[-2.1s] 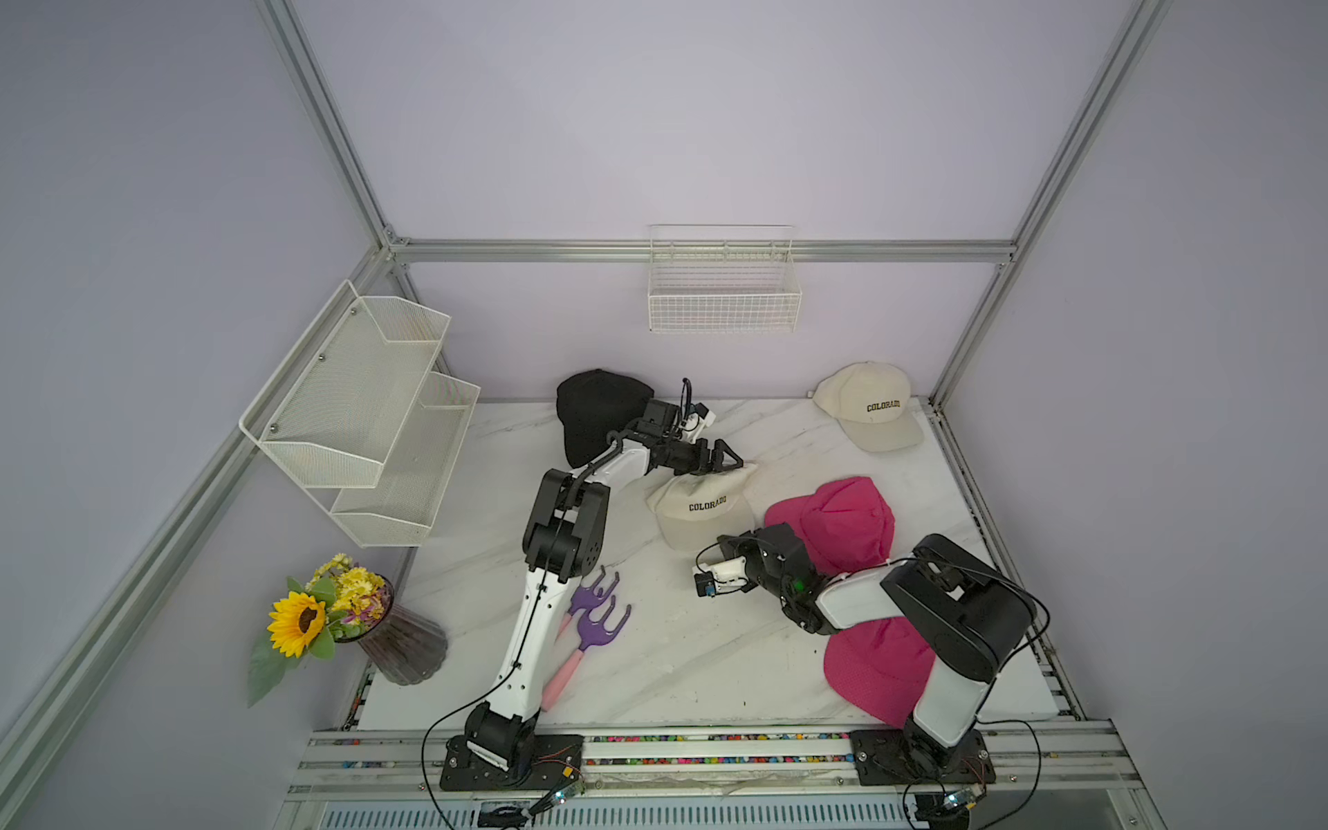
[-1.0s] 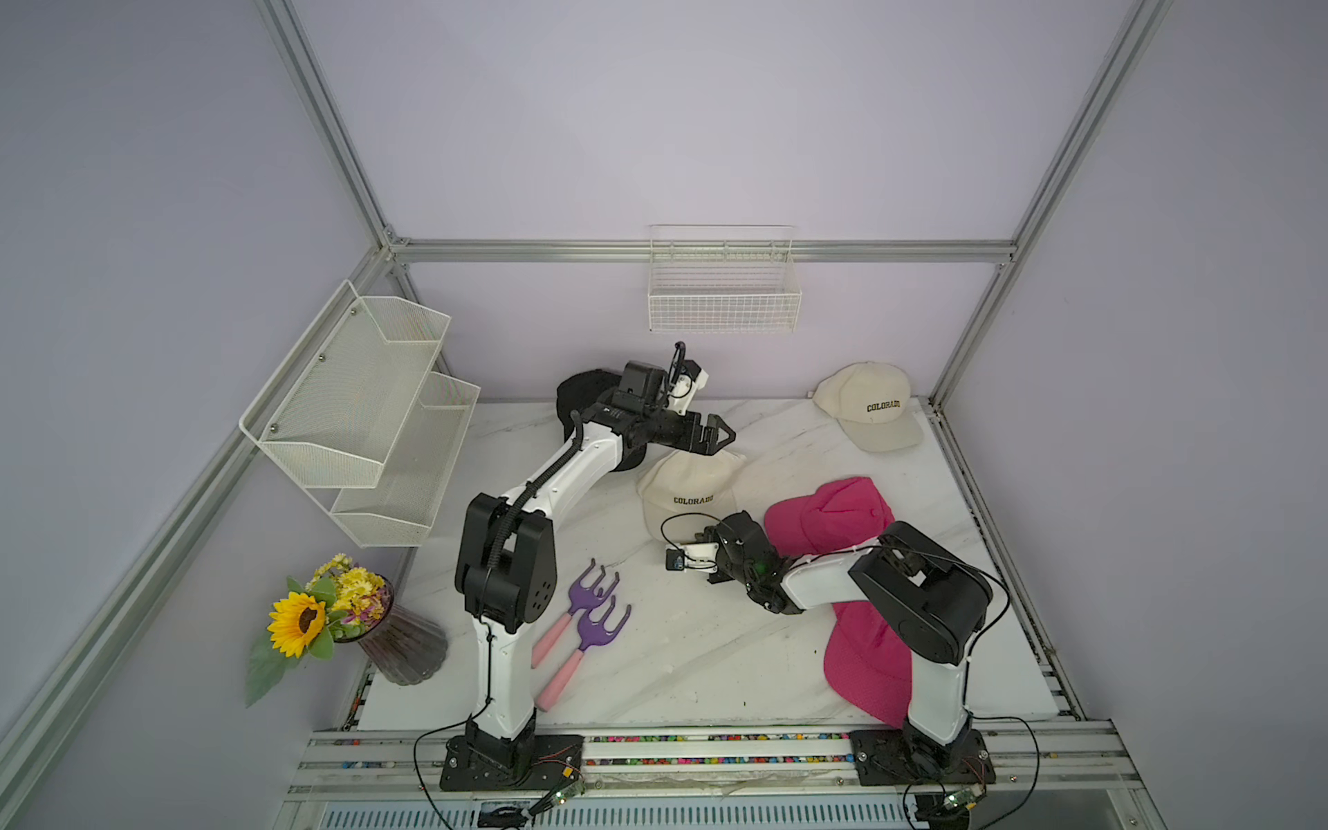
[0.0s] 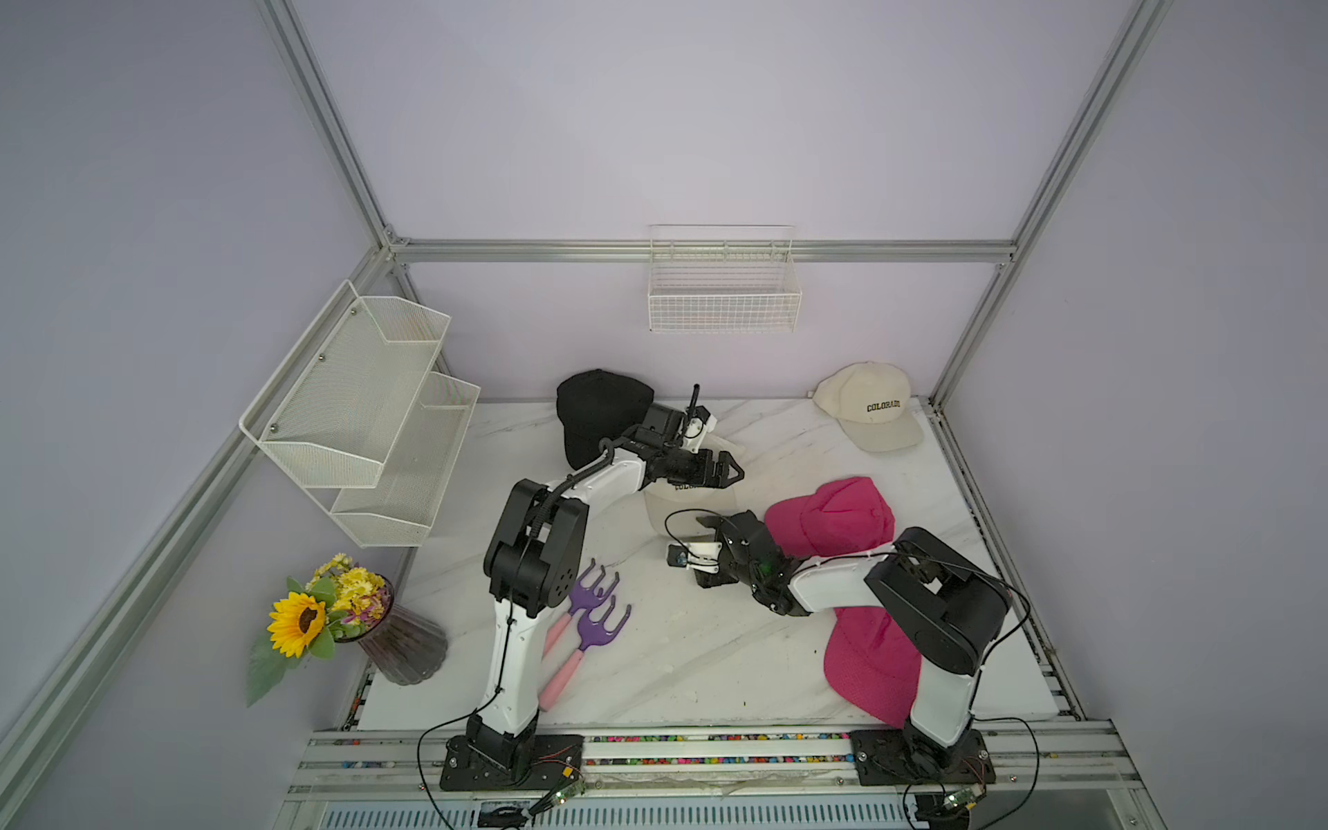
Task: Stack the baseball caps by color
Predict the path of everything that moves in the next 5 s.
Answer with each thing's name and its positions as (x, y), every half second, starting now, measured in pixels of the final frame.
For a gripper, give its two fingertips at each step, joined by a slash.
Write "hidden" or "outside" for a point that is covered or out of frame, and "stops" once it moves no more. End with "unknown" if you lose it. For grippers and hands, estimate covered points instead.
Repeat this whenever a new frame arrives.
robot's left gripper: (708, 474)/(743, 474) (707, 472)/(742, 472) (669, 434)/(713, 437) (601, 456)/(651, 454) (570, 448)/(622, 440) (549, 460)/(600, 448) (561, 471)/(609, 459) (560, 465)/(608, 452) (560, 467)/(609, 454) (575, 459)/(622, 448) (677, 444)/(718, 441)
robot's right gripper: (694, 562)/(699, 521) (727, 558)/(740, 507) (799, 442)/(849, 424) (851, 404)/(905, 403) (870, 381)/(923, 383) (911, 392)/(940, 411) (913, 423)/(918, 443) (904, 438)/(903, 456) (905, 428)/(903, 440) (911, 433)/(911, 434) (932, 429)/(931, 430)

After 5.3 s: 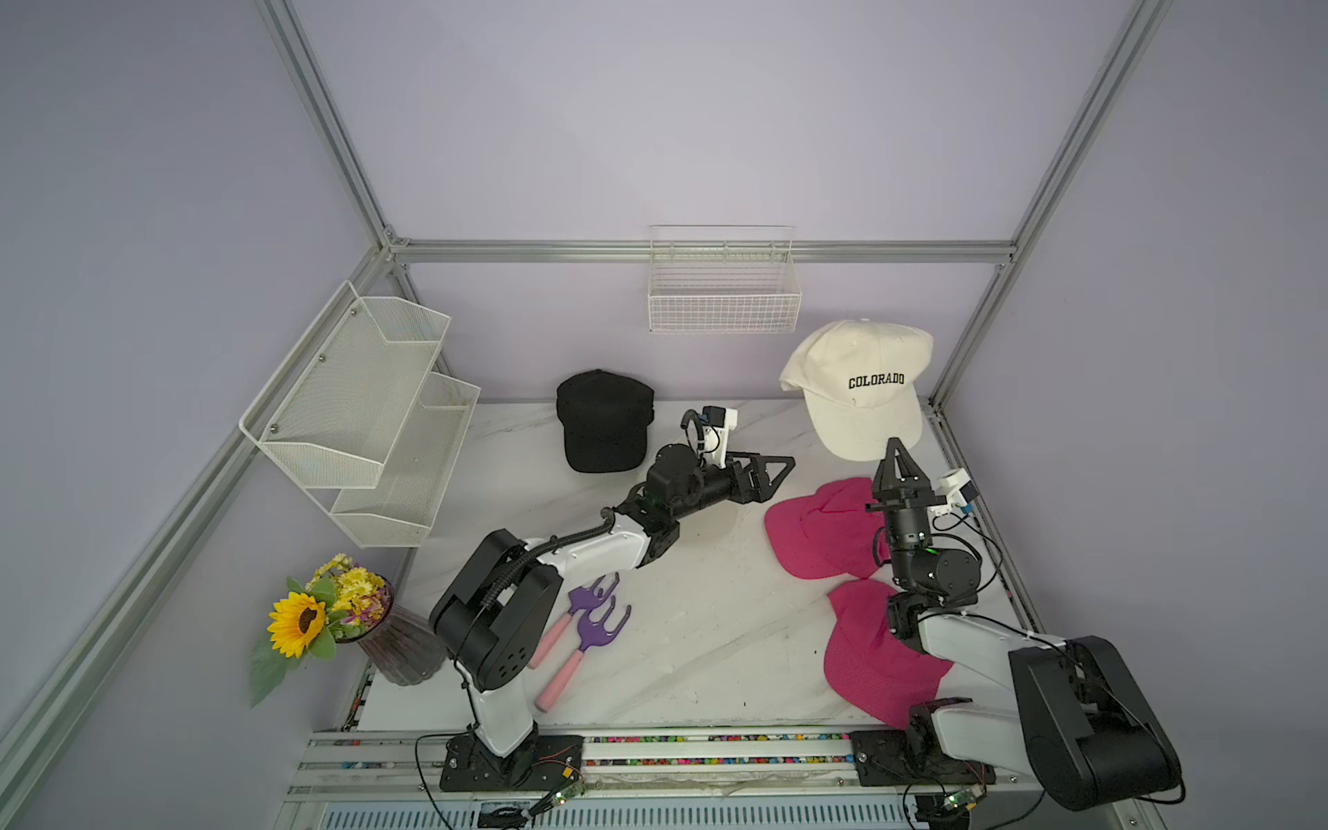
beige Colorado cap: (859, 386) (844, 392) (837, 403) (804, 415) (747, 433) (721, 459) (717, 477) (723, 474) (731, 463) stops
robot's left gripper: (760, 456)/(792, 461) (784, 444)/(812, 455) (800, 426)/(812, 431) (785, 435)/(786, 436) (707, 471)/(709, 472) (676, 490)/(677, 492) (667, 489)/(668, 492) (670, 480)/(671, 483) (677, 466)/(677, 468) (678, 462)/(678, 464) (674, 454)/(675, 456)
robot's right gripper: (895, 439)/(893, 440) (872, 449)/(870, 450) (854, 459)/(853, 460) (844, 457)/(846, 464) (829, 431)/(869, 416) (790, 456)/(835, 416) (769, 485)/(794, 437) (755, 503)/(768, 456) (747, 510)/(755, 462) (740, 511)/(743, 477) (746, 512)/(752, 477)

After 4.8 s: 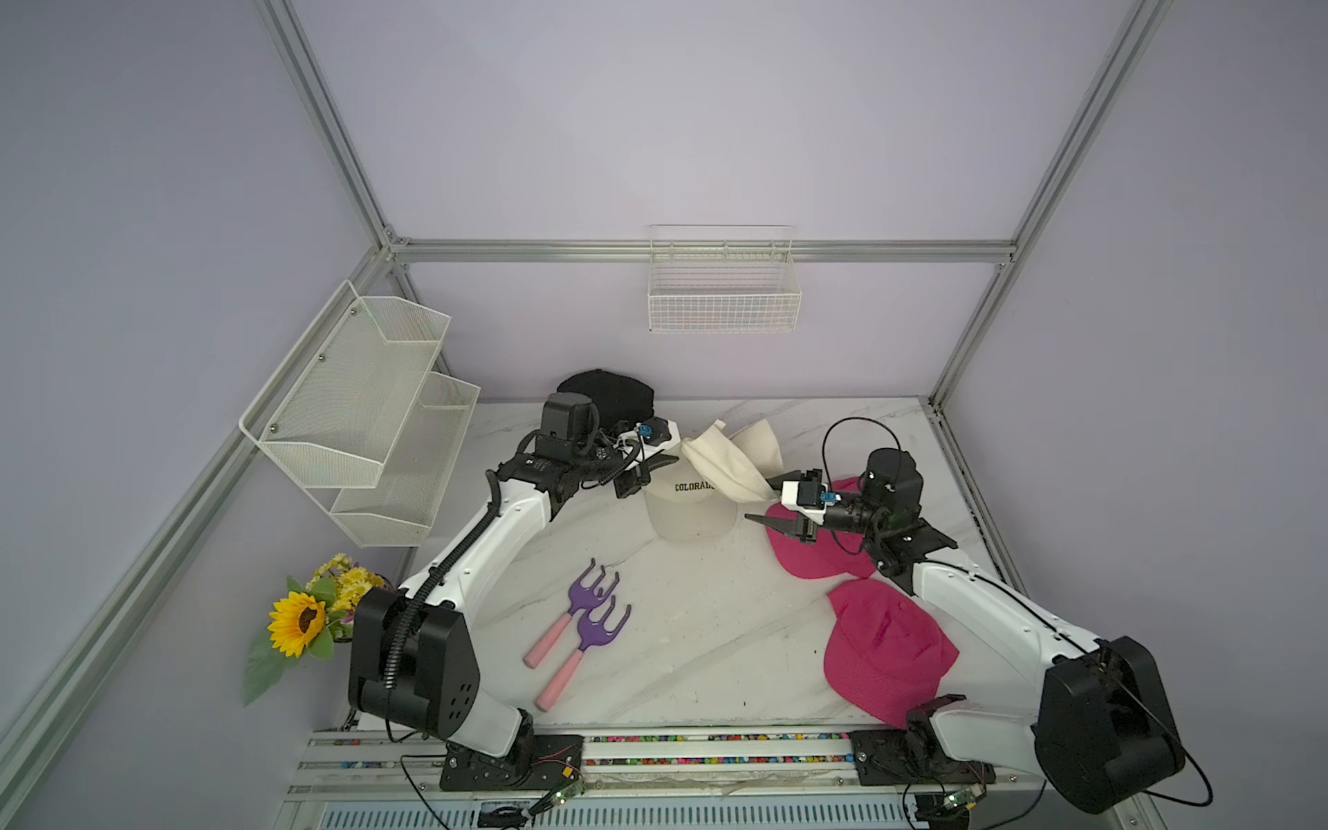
beige Colorado cap: (733, 459) (731, 454) (730, 450) (728, 450) (724, 479) (719, 501) (713, 507) (710, 514) (714, 518) (714, 527) (711, 514)
robot's left gripper: (676, 455)/(677, 457) (674, 454)/(675, 456) (676, 464)/(677, 466) (666, 448)/(675, 465) (637, 418)/(669, 467) (694, 445)/(703, 507) (706, 473)/(706, 498) (720, 463)/(716, 508) (719, 487)/(714, 507) (721, 504)/(718, 516) (724, 497)/(724, 499)
robot's right gripper: (746, 516)/(750, 484) (748, 500)/(752, 483) (758, 488)/(759, 484) (752, 471)/(753, 467) (755, 461)/(757, 458) (738, 486)/(739, 483) (733, 495)/(733, 492) stops

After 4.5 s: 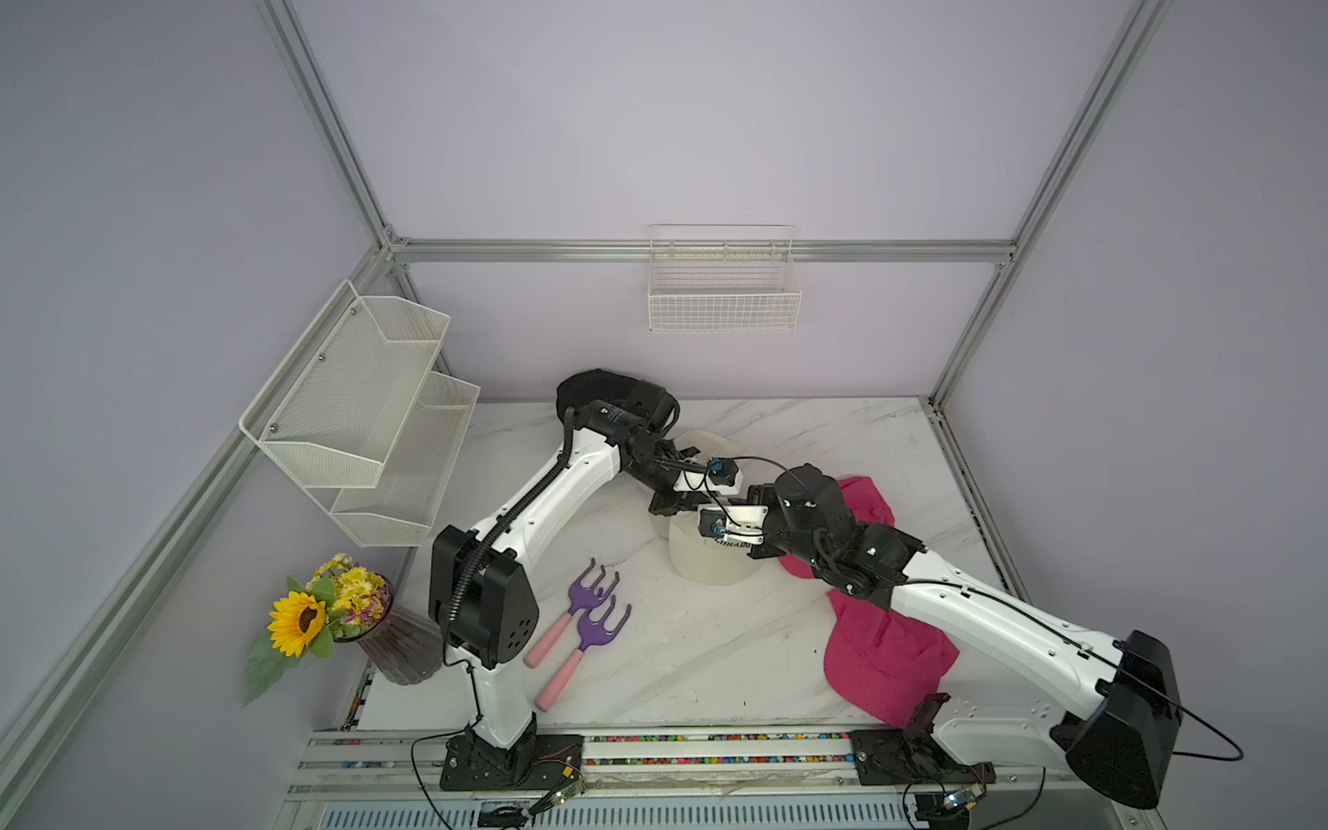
beige Colorado cap: (714, 527) (711, 513) (710, 504) (712, 502) (714, 500) (701, 496) (695, 481) (697, 490) stops
robot's left gripper: (721, 505)/(719, 513) (725, 494)/(725, 496) (707, 455)/(707, 458) (704, 456)/(704, 458) (695, 462)/(696, 464) (680, 461)/(680, 462) (680, 445)/(681, 446) (681, 452)/(681, 453) (673, 453)/(674, 455) stops
robot's right gripper: (730, 505)/(731, 501) (734, 498)/(736, 494) (755, 507)/(761, 483) (768, 502)/(772, 484) (765, 490)/(765, 488) (749, 479)/(749, 477) (745, 471)/(745, 469) (743, 471)/(743, 470) (752, 450)/(765, 434) (726, 506)/(742, 478) (699, 563)/(703, 535)

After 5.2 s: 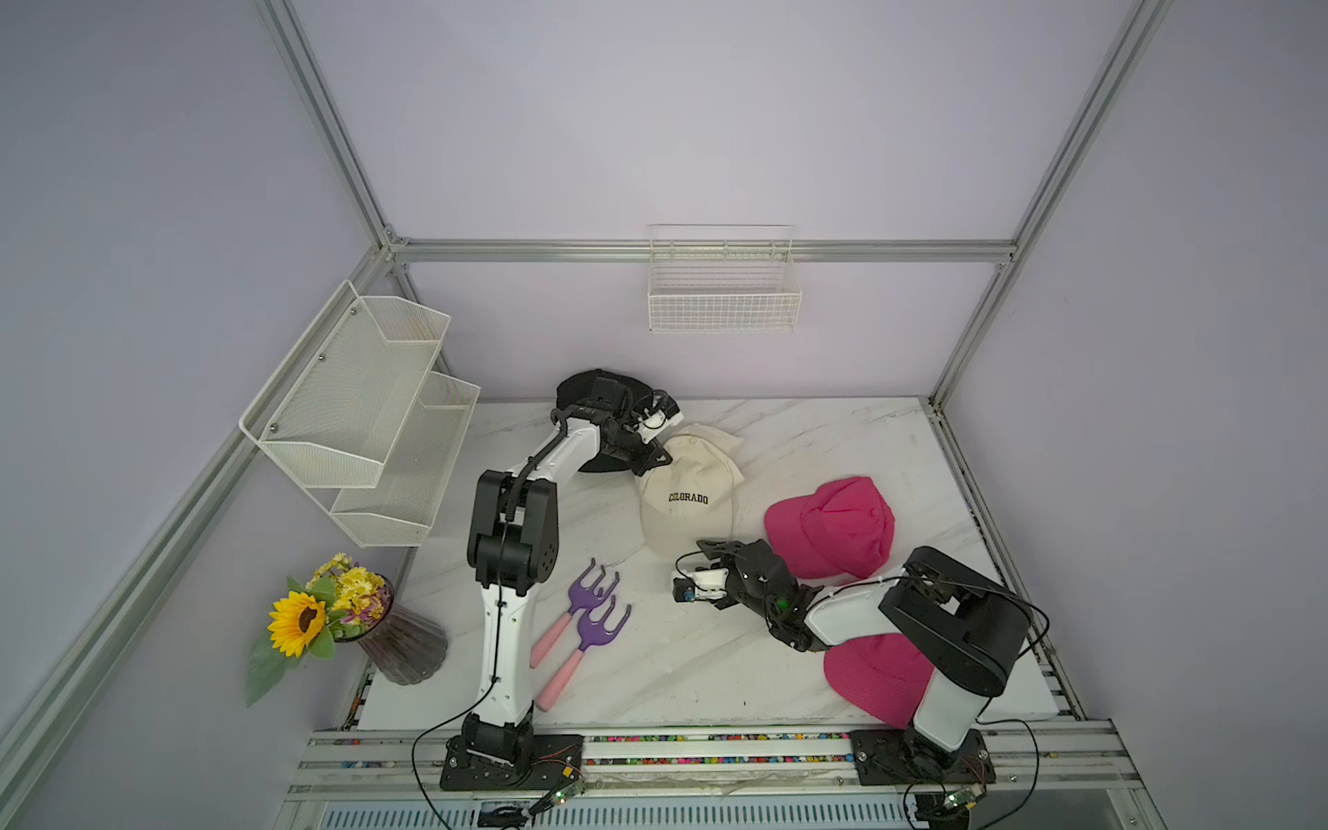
beige Colorado cap: (687, 494) (686, 495) (686, 488) (691, 468) (695, 466) (691, 478) stops
robot's left gripper: (670, 459)/(671, 460) (670, 463)/(671, 464) (671, 465)/(672, 466) (677, 426)/(679, 428) (678, 434)/(681, 438) (665, 433)/(685, 448) (676, 396)/(711, 403) (703, 430)/(731, 427) (689, 433)/(722, 434) (699, 438)/(732, 439) (706, 446)/(739, 446)
robot's right gripper: (698, 568)/(700, 542) (699, 558)/(701, 536) (691, 535)/(692, 533) (712, 504)/(713, 502) (710, 508)/(710, 506) stops

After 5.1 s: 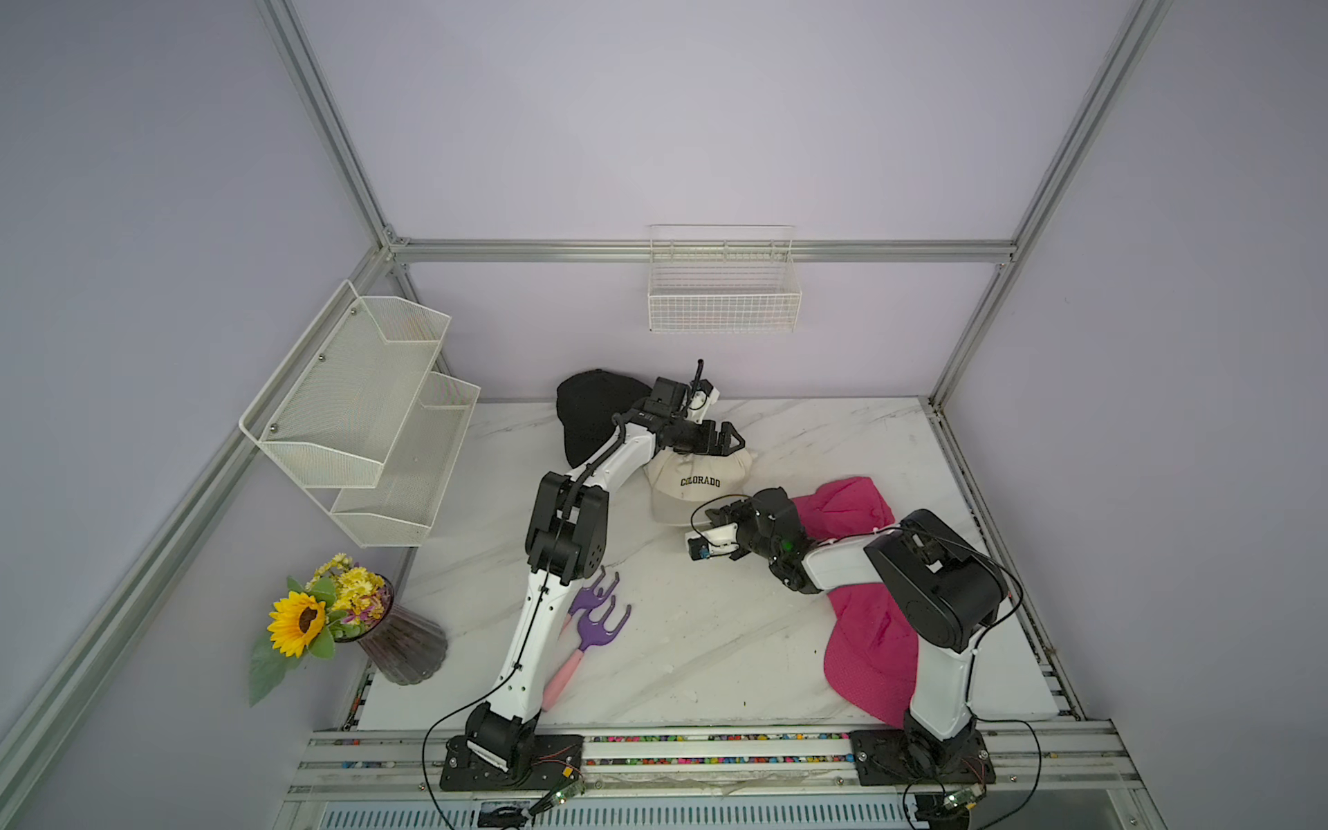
beige Colorado cap: (697, 486) (714, 465) (716, 438) (720, 427) stops
beige Colorado cap: (699, 479) (714, 461) (716, 434) stops
pink cap: (830, 527) (830, 527) (830, 527) (830, 527) (830, 527) (830, 527) (830, 527) (826, 527) (812, 527) (791, 542) (771, 541)
robot's left gripper: (714, 444)/(746, 444) (722, 415)/(754, 413) (650, 380)/(690, 384) (603, 440)/(651, 438) (593, 456)/(640, 447) (641, 475)/(682, 471) (705, 519)/(743, 518) (719, 538)/(756, 533) (740, 539)/(770, 527) (730, 551)/(759, 534) (724, 564)/(746, 547)
robot's right gripper: (709, 516)/(709, 514) (727, 498)/(727, 496) (724, 471)/(724, 469) (728, 466)/(729, 446) (748, 445)/(784, 405) (851, 432)/(892, 442) (881, 491)/(911, 518) (873, 519)/(874, 520) (860, 502)/(861, 503) (828, 526)/(828, 527) (810, 522)/(810, 524)

